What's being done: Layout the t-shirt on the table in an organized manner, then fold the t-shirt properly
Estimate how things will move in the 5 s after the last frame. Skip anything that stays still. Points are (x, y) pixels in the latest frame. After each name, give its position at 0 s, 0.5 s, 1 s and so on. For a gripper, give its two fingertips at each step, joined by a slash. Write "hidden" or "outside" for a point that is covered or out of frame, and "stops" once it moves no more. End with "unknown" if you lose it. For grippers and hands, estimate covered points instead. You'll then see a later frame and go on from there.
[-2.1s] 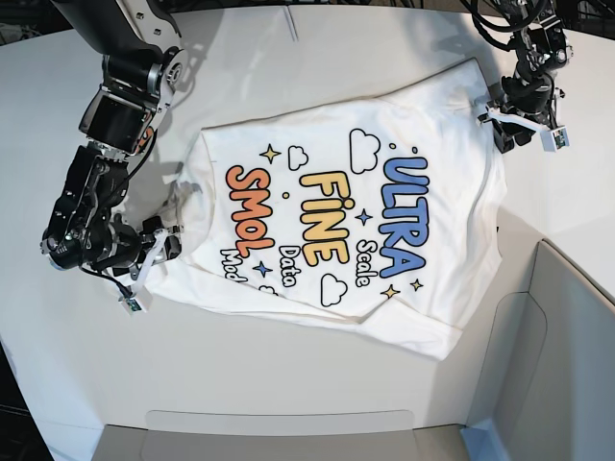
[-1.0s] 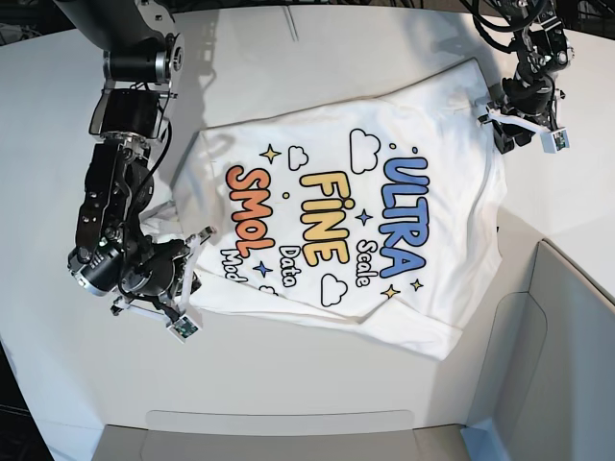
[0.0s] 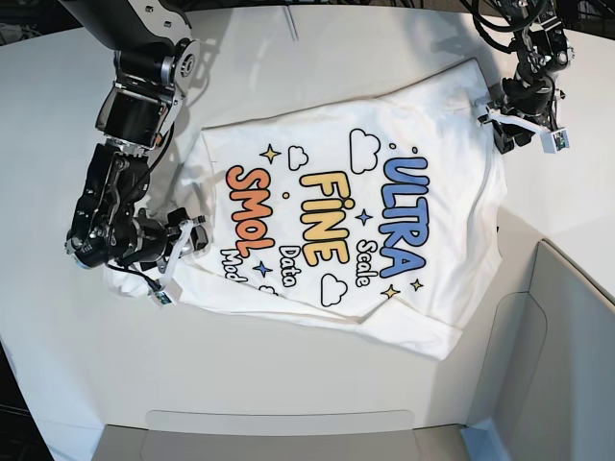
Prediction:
white printed t-shirt: (342, 217) (343, 217) (343, 217) (341, 218) (334, 217) (334, 216) (334, 216) (334, 216) (334, 234) (344, 292) (348, 353)
robot's left gripper: (508, 141)/(492, 145) (507, 140)/(491, 145) (506, 140)/(490, 145) (506, 141)/(489, 146) (518, 128)/(503, 136) (509, 86)/(499, 97) (471, 85)/(453, 91) (469, 78)/(462, 80) (490, 171)/(489, 171) (591, 270)/(590, 270) (561, 402)/(560, 403)
robot's right gripper: (201, 241)/(184, 246) (211, 240)/(195, 243) (200, 255)/(199, 255) (159, 261)/(157, 262) (135, 212)/(134, 212) (147, 205)/(146, 206) (148, 202)/(147, 202) (149, 202)/(148, 202) (137, 255)/(135, 256) (134, 371)/(133, 372) (148, 454)/(147, 453)

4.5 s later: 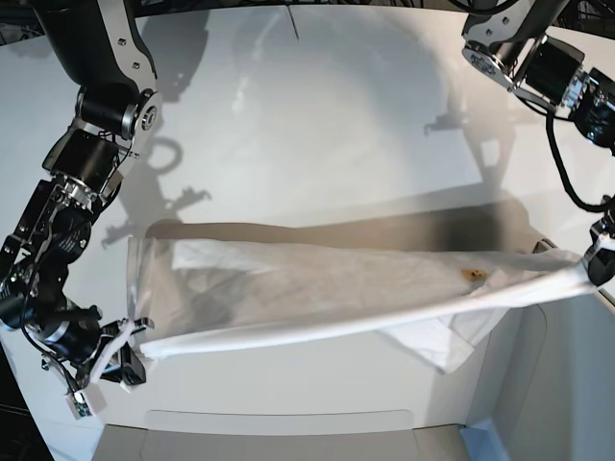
white printed t-shirt: (344, 292) (348, 353) (349, 389) (335, 328) (321, 266) (336, 231) (345, 218) (350, 219) (348, 239) (353, 245) (353, 246)
robot's left gripper: (591, 270)/(590, 270) (561, 402)/(560, 403) outside (583, 382)/(581, 383) (507, 183)/(505, 183) (526, 124)/(525, 124) (548, 100)/(547, 100) (560, 138)/(559, 139) (547, 173)/(546, 173) (551, 204)/(550, 205) (538, 220)/(537, 221)
robot's right gripper: (134, 371)/(133, 372) (148, 454)/(147, 453) outside outside (161, 218)/(160, 218) (160, 148)/(159, 148) (163, 133)/(162, 133) (165, 151)/(164, 151) (163, 188)/(162, 188) (194, 223)/(193, 224) (198, 236)/(197, 236)

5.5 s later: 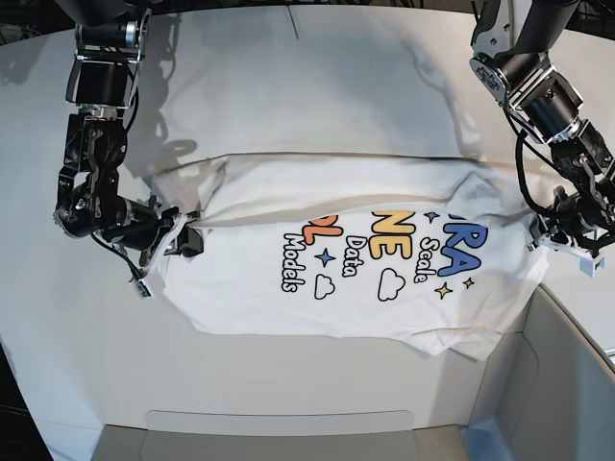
white printed t-shirt: (353, 250) (354, 252) (354, 252) (354, 252) (354, 252) (354, 252) (354, 252) (354, 252) (350, 250) (338, 247) (338, 247)
robot's left gripper: (534, 234)/(533, 234) (528, 232)/(527, 233) (535, 234)/(524, 242) (533, 228)/(521, 235) (577, 249)/(565, 258) (582, 219)/(567, 229) (580, 220)/(566, 229) (574, 219)/(559, 228) stops
robot's right gripper: (195, 250)/(194, 250) (193, 260)/(192, 260) (195, 261)/(188, 262) (156, 265)/(144, 263) (118, 210)/(108, 209) (157, 183)/(147, 182) (157, 196)/(144, 199) (187, 204)/(174, 209) (171, 198)/(170, 199) (153, 191)/(152, 191) (125, 187)/(113, 182)

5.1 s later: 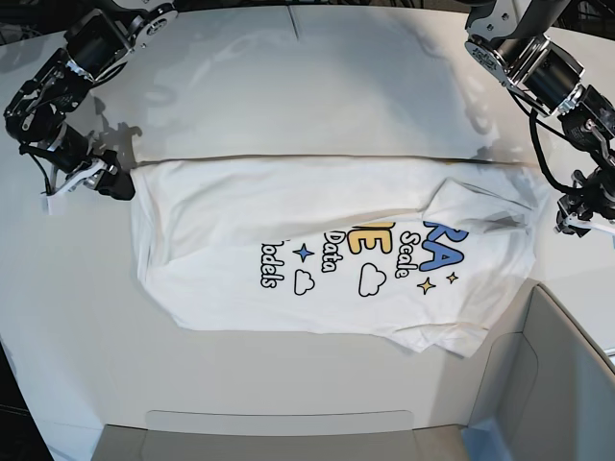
white printed t-shirt: (338, 247) (341, 246) (343, 246) (343, 246) (344, 245) (343, 245) (335, 238) (330, 213) (337, 175) (334, 151) (338, 139)
robot's left gripper: (573, 219)/(558, 228) (573, 219)/(558, 228) (580, 217)/(557, 227) (556, 177)/(536, 184) (555, 176)/(544, 183) (529, 188)/(523, 192) (520, 169)/(517, 170) (535, 126)/(533, 127) (536, 82)/(533, 82) (535, 62)/(533, 62) (540, 57)/(529, 56)
robot's right gripper: (130, 190)/(119, 185) (167, 185)/(156, 183) (188, 187)/(176, 187) (184, 186)/(172, 186) (184, 186)/(172, 186) (182, 185)/(173, 185) (169, 175)/(166, 175) (159, 143)/(156, 144) (153, 113)/(150, 113) (147, 79)/(144, 79) (140, 74)/(130, 78)

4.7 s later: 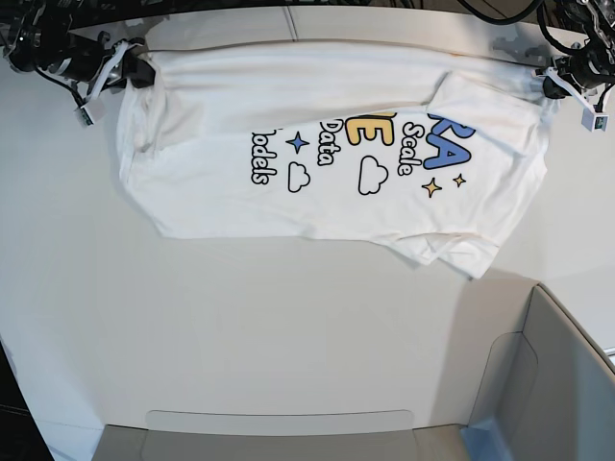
white printed t-shirt: (332, 145) (342, 134) (346, 133) stops
robot's left gripper: (535, 60)/(532, 60) (551, 51)/(539, 50) (560, 64)/(547, 61) (592, 101)/(578, 98) (596, 186)/(581, 184) (521, 212)/(506, 204) (523, 211)/(508, 204) (513, 209)/(498, 202) (512, 207)/(497, 200) (508, 198)/(493, 191) (508, 199)/(493, 192)
robot's right gripper: (143, 78)/(140, 78) (128, 75)/(115, 79) (114, 88)/(101, 93) (112, 101)/(99, 107) (94, 195)/(80, 200) (140, 207)/(127, 213) (162, 195)/(162, 195) (167, 198)/(167, 198) (153, 208)/(143, 218) (127, 206)/(106, 215) (164, 216)/(145, 228)

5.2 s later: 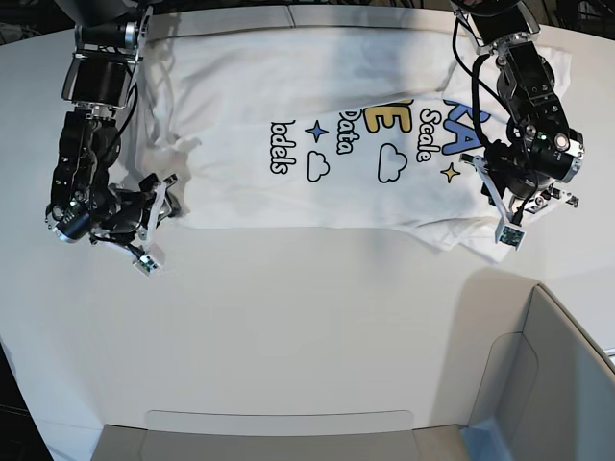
white printed t-shirt: (348, 132) (349, 132) (353, 132) (358, 130) stops
robot's left gripper: (508, 199)/(493, 192) (502, 198)/(487, 191) (496, 197)/(481, 191) (494, 197)/(479, 190) (493, 197)/(478, 190) (489, 190)/(474, 183) (489, 190)/(474, 184) (489, 190)/(475, 183) (489, 190)/(474, 183) (482, 177)/(468, 171) (482, 178)/(468, 172)
robot's right gripper: (172, 212)/(153, 222) (186, 197)/(170, 205) (196, 201)/(194, 202) (229, 165)/(229, 167) (241, 164)/(241, 166) (253, 146)/(251, 168) (214, 213)/(198, 233) (246, 200)/(228, 216) (237, 167)/(218, 180) (247, 160)/(228, 173) (238, 160)/(237, 161)

